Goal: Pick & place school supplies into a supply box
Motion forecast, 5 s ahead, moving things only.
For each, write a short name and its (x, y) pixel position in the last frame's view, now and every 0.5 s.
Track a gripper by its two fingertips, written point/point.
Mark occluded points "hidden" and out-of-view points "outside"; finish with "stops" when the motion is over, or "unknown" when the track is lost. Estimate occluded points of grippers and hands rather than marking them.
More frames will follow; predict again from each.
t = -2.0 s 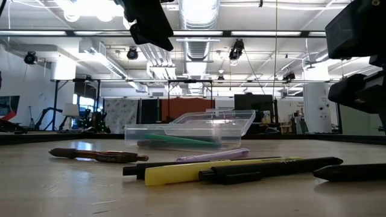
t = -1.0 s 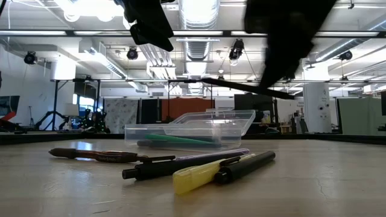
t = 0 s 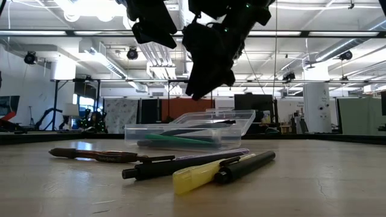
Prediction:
black pen: (197, 128) (197, 128) (197, 128) (193, 132) (188, 137) (183, 142) stops
brown pen: (98, 156) (98, 156) (98, 156) (98, 156) (98, 156) (98, 156) (98, 156) (98, 156) (99, 155) (111, 140) (156, 88)
robot's left gripper: (174, 46)/(174, 35) (174, 46)/(174, 35) (173, 47)/(174, 35) (173, 47)/(174, 35) (174, 46)/(175, 34) (197, 21)/(200, 4) (110, 70)/(101, 59) (84, 114)/(58, 111) (113, 147)/(94, 151) (86, 159)/(84, 160) (169, 80)/(169, 81)
robot's right gripper: (188, 95)/(193, 99) (192, 94)/(197, 101) (218, 104)/(220, 109) (219, 137)/(221, 140) (202, 91)/(206, 95) (231, 83)/(233, 87) (293, 113)/(291, 114) (336, 138)/(333, 137) (334, 136)/(331, 136) (335, 138)/(332, 137) (310, 129)/(309, 127)

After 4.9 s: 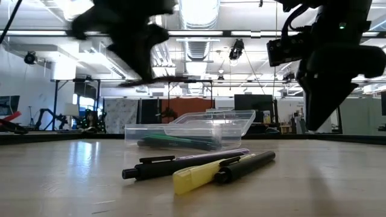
brown pen: (153, 81) (169, 115) (182, 142) stops
black pen: (246, 166) (246, 166) (246, 166) (246, 166) (234, 164) (245, 118) (209, 122) (196, 135) (194, 139) stops
yellow highlighter: (211, 172) (211, 172) (211, 172) (211, 172) (192, 167) (164, 156) (159, 154) (159, 154) (159, 154) (149, 154) (129, 105)
black pen: (183, 166) (183, 166) (183, 166) (183, 166) (178, 163) (176, 155) stops
robot's left gripper: (151, 84)/(150, 85) (174, 122)/(171, 125) (157, 72)/(159, 66) (108, 92)/(112, 83) (103, 95)/(107, 85) (103, 95)/(107, 87) (112, 92)/(117, 85) (136, 84)/(136, 76) (157, 118)/(151, 118) (147, 165)/(141, 170) (95, 132)/(94, 131)
robot's right gripper: (311, 131)/(310, 129) (326, 131)/(325, 129) (325, 146)/(314, 144) (294, 153)/(270, 146) (280, 179)/(262, 175) (271, 145)/(270, 145) (201, 113)/(201, 113) (199, 101)/(202, 107) (243, 80)/(243, 82) (262, 102)/(261, 103) (257, 101)/(257, 101)

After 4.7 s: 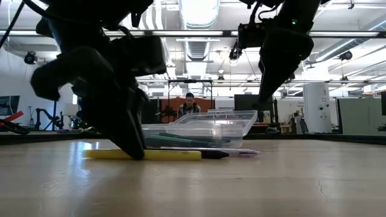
yellow highlighter: (142, 155) (119, 72) (160, 99) (169, 126) (173, 137) stops
purple pen: (210, 151) (210, 151) (210, 151) (210, 151) (210, 151) (210, 151) (223, 147) (227, 95) (201, 107) (184, 133) (184, 133)
black pen: (176, 153) (176, 153) (176, 153) (176, 153) (176, 153) (173, 153) (170, 153) stops
robot's left gripper: (125, 174)/(123, 176) (123, 73)/(123, 73) (161, 97)/(161, 97) (173, 75)/(173, 73) (145, 71)/(144, 67) (113, 96)/(111, 92) (112, 98)/(109, 95) (110, 103)/(108, 100) (126, 93)/(124, 89) (142, 97)/(139, 93) (163, 150)/(160, 151)
robot's right gripper: (261, 102)/(260, 102) (249, 98)/(251, 97) (255, 99)/(257, 97) (274, 98)/(271, 99) (265, 107)/(260, 111) (241, 154)/(239, 151) (236, 171)/(236, 170) (245, 93)/(245, 93) (202, 112)/(205, 114) (232, 96)/(233, 99) (258, 100)/(255, 100)

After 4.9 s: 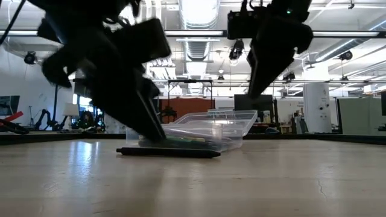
black pen: (168, 153) (168, 153) (165, 153) (169, 112) (175, 113) (185, 133) (190, 138) stops
robot's left gripper: (160, 137)/(157, 137) (166, 139)/(164, 141) (145, 162)/(141, 164) (136, 114)/(135, 114) (174, 114)/(174, 114) (173, 87)/(173, 87) (152, 56)/(154, 52) (120, 55)/(122, 49) (117, 49)/(118, 41) (112, 30)/(108, 19) (140, 8)/outside
robot's right gripper: (252, 98)/(250, 98) (280, 110)/(276, 108) (287, 118)/(282, 116) (281, 116)/(278, 112) (269, 99)/(270, 97) (266, 99)/(269, 98) (241, 70)/(245, 76) (265, 25)/(268, 34) (280, 1)/(279, 16) (269, 8)/(268, 25) (259, 8)/(262, 22)

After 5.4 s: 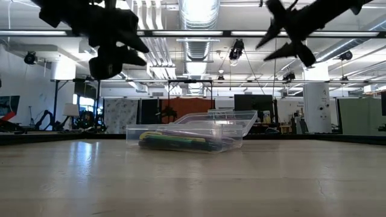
black pen: (184, 143) (184, 143) (184, 143) (184, 143) (182, 143) (178, 144) (178, 144) (179, 145) (188, 145) (192, 145) (195, 145)
brown pen: (184, 143) (184, 143) (184, 143) (184, 143) (184, 143) (185, 144) (191, 144) (196, 144) (205, 144) (210, 144) (212, 145)
black pen: (194, 140) (194, 140) (194, 140) (194, 140) (192, 140) (188, 141) (188, 141) (190, 142) (199, 142) (202, 143) (203, 143)
yellow highlighter: (173, 138) (173, 138) (173, 138) (173, 138) (170, 138) (166, 138) (167, 139) (169, 139) (178, 139) (183, 140) (187, 140)
purple pen: (187, 134) (187, 134) (187, 134) (187, 134) (187, 134) (186, 135) (187, 136) (190, 136) (198, 137) (201, 137) (201, 137)
black pen: (190, 138) (190, 138) (190, 138) (190, 138) (189, 138) (186, 139) (187, 139) (190, 140) (199, 140) (203, 140) (205, 140)
clear plastic supply box: (190, 133) (190, 133) (190, 133) (190, 133) (190, 132) (189, 130) (189, 121) (189, 115) (194, 125) (198, 130) (202, 133)
robot's left gripper: (144, 61)/(146, 51) (113, 99)/(113, 99) (110, 136)/(110, 136) (136, 143)/(136, 143) (140, 140)/(140, 140) (142, 140)/(142, 140) (147, 136)/(147, 136) (149, 134)/(149, 134) (152, 131)/(152, 131) (153, 124)/(153, 124) (156, 122)/(156, 122)
robot's right gripper: (255, 47)/(262, 57) (260, 98)/(260, 98) (247, 130)/(247, 130) (233, 111)/(233, 111) (245, 123)/(245, 123) (236, 124)/(236, 124) (227, 108)/(227, 108) (208, 81)/(208, 81) (205, 99)/(205, 99) (199, 114)/(199, 114) (176, 111)/(176, 111)

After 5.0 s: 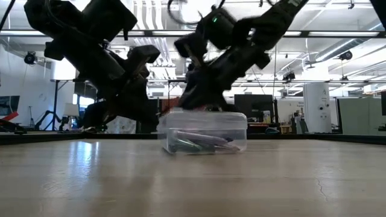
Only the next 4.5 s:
brown pen: (212, 145) (210, 145) (212, 145) (214, 145) (216, 145) (218, 145) (220, 145) (221, 146) stops
purple pen: (201, 137) (198, 138) (200, 138) (202, 138) (205, 138) (207, 138) (209, 138) (211, 139) stops
black pen: (205, 140) (201, 141) (202, 141) (204, 141) (207, 141) (209, 141) (210, 142) (211, 142) stops
robot's left gripper: (156, 122)/(156, 122) (149, 117)/(149, 117) (144, 135)/(144, 135) (140, 134)/(140, 134) (154, 133)/(154, 133) (158, 134)/(158, 134) (143, 121)/(143, 121) (141, 102)/(141, 102) (140, 126)/(140, 126) (148, 122)/(148, 122)
robot's right gripper: (176, 111)/(176, 111) (168, 114)/(168, 114) (169, 114)/(169, 114) (171, 115)/(171, 115) (174, 117)/(174, 117) (175, 118)/(175, 118) (181, 63)/(181, 63) (186, 50)/(186, 50) (179, 119)/(179, 119) (176, 115)/(176, 115)

